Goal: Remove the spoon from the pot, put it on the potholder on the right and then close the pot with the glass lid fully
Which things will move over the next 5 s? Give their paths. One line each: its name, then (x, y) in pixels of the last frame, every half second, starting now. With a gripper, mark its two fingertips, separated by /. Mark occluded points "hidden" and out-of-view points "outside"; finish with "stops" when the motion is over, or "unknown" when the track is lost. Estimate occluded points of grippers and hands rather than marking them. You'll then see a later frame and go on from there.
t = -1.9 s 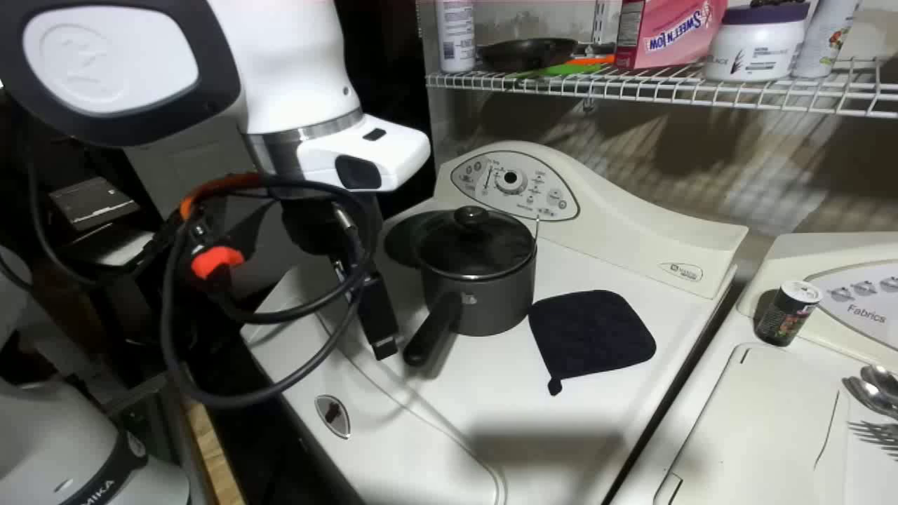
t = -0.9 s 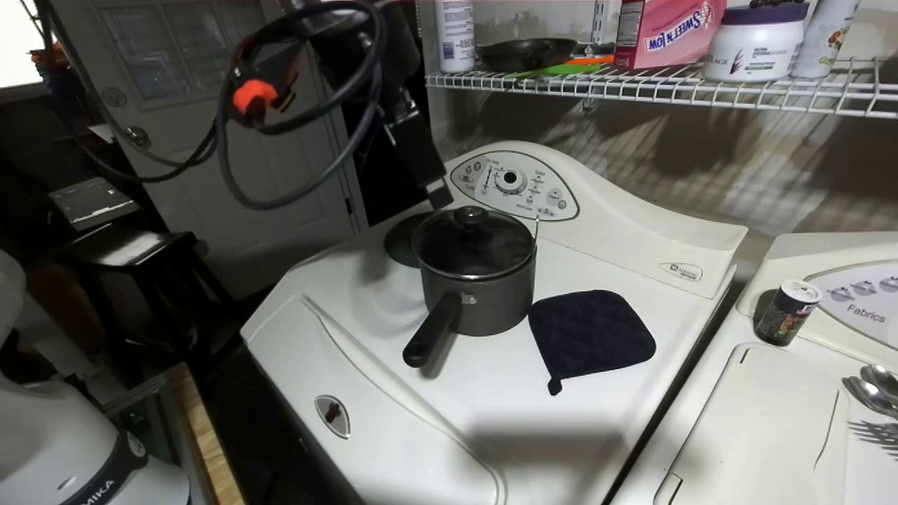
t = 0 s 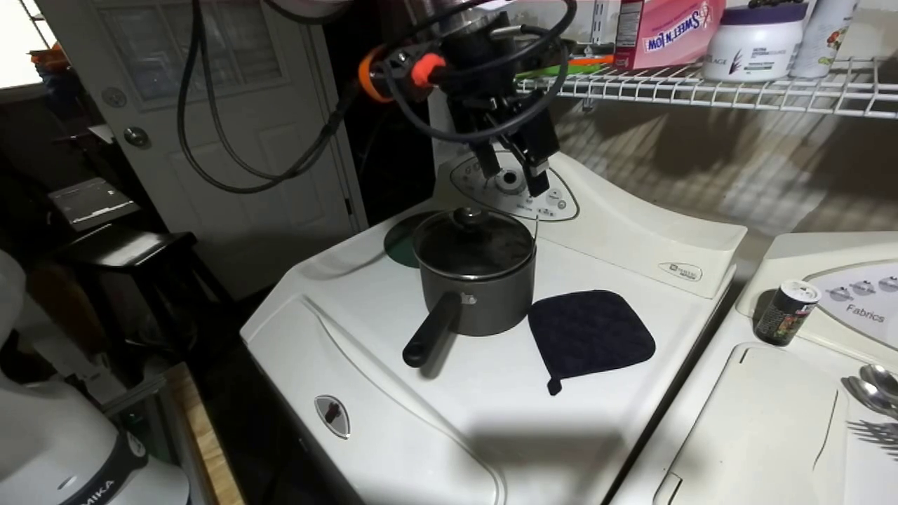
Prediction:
metal spoon: (530, 261) (530, 261) (530, 261) (530, 261) (530, 261) (532, 261) (534, 258) (536, 252) (539, 242) (541, 232) (543, 231)
gripper: (541, 191)/(497, 176) (540, 211)/(488, 198) (550, 220)/(490, 211) (562, 218)/(503, 212) (556, 227)/(520, 222) (541, 229)/(537, 229) (543, 225)/(541, 224) (545, 218)/(543, 217) (547, 206)/(545, 206) (549, 194)/(547, 194) (551, 193)/(548, 193)

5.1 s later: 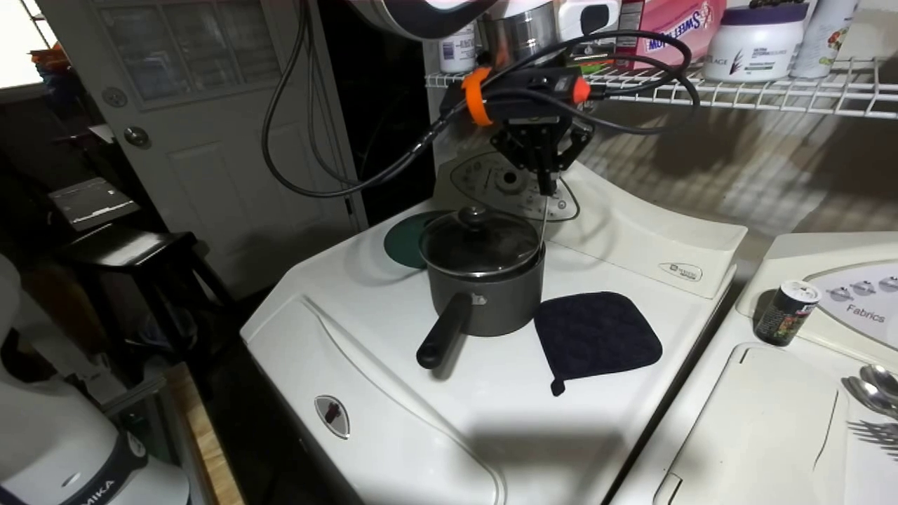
metal spoon: (543, 230) (545, 225) (549, 216) (552, 210) (559, 203) (569, 197) (577, 207) (584, 224) (592, 237) (601, 249) (609, 261)
gripper: (551, 193)/(549, 193) (553, 186)/(550, 186) (556, 175)/(554, 175) (560, 164)/(557, 164) (566, 153)/(564, 153) (579, 142)/(576, 142) (596, 145)/(593, 144) (605, 180)/(603, 178) (634, 206)/(632, 204) (650, 220)/(648, 218) (643, 238)/(642, 236)

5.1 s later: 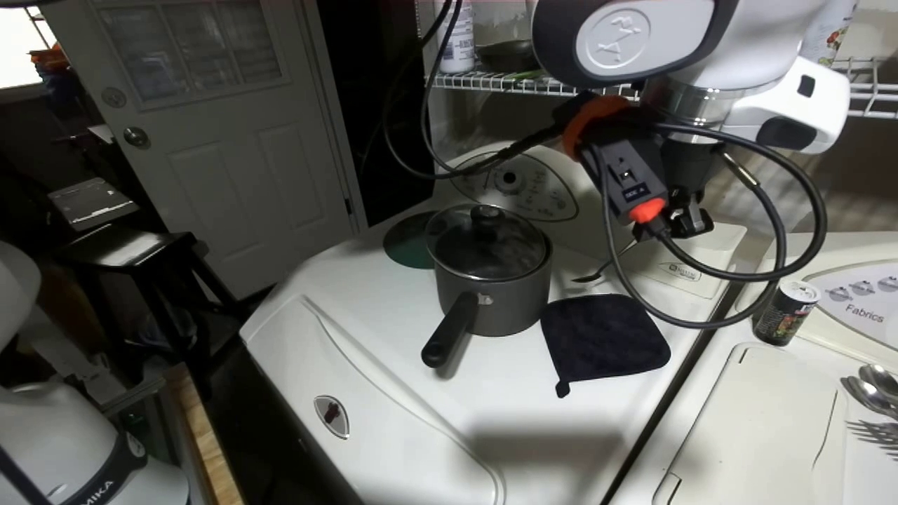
metal spoon: (610, 262) (609, 278) (607, 288) (607, 288) (606, 288) (608, 296) (612, 309) (617, 323) stops
gripper: (644, 241)/(643, 239) (654, 262)/(652, 260) (638, 277)/(637, 275) (643, 274)/(641, 272) (638, 275)/(637, 272) (638, 278)/(634, 270) (654, 291)/(631, 253) (666, 296)/(629, 241) (673, 261)/(624, 212) (605, 233)/(554, 196) (526, 234)/(479, 203)

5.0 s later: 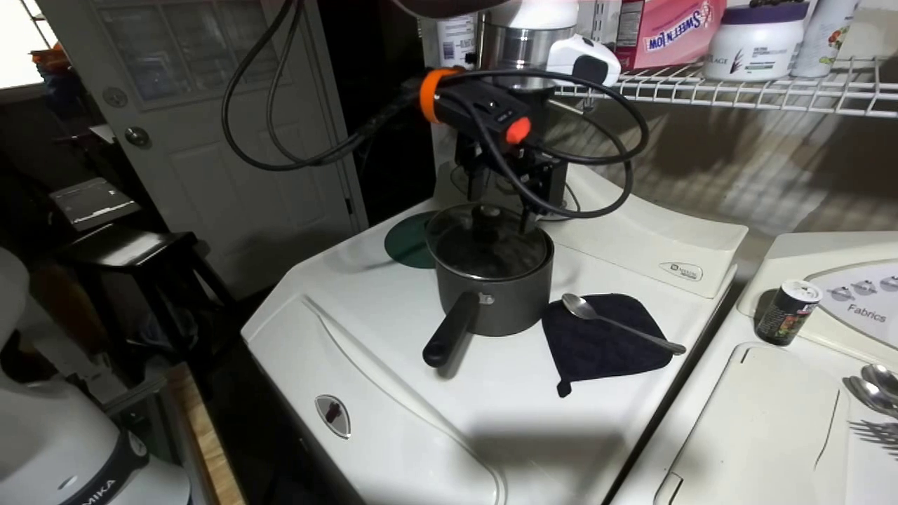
gripper: (526, 234)/(479, 203) (497, 225)/(452, 198) (502, 220)/(456, 195) (508, 226)/(462, 202) (504, 230)/(469, 212) (500, 230)/(472, 215) (505, 225)/(476, 211) (514, 222)/(484, 210) (507, 228)/(477, 217) stops

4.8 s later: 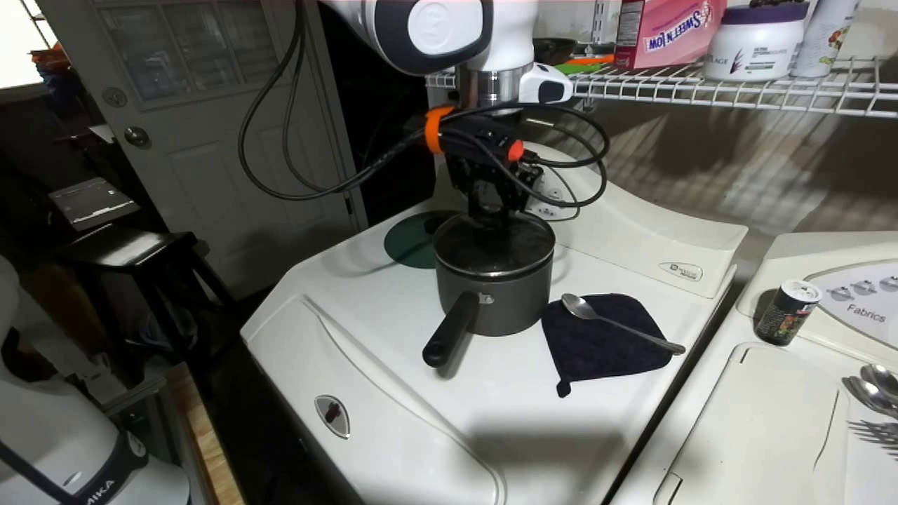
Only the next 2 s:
gripper: (507, 227)/(477, 216) (508, 229)/(477, 218) (506, 231)/(476, 220) (518, 212)/(469, 197) (522, 155)/(468, 145)

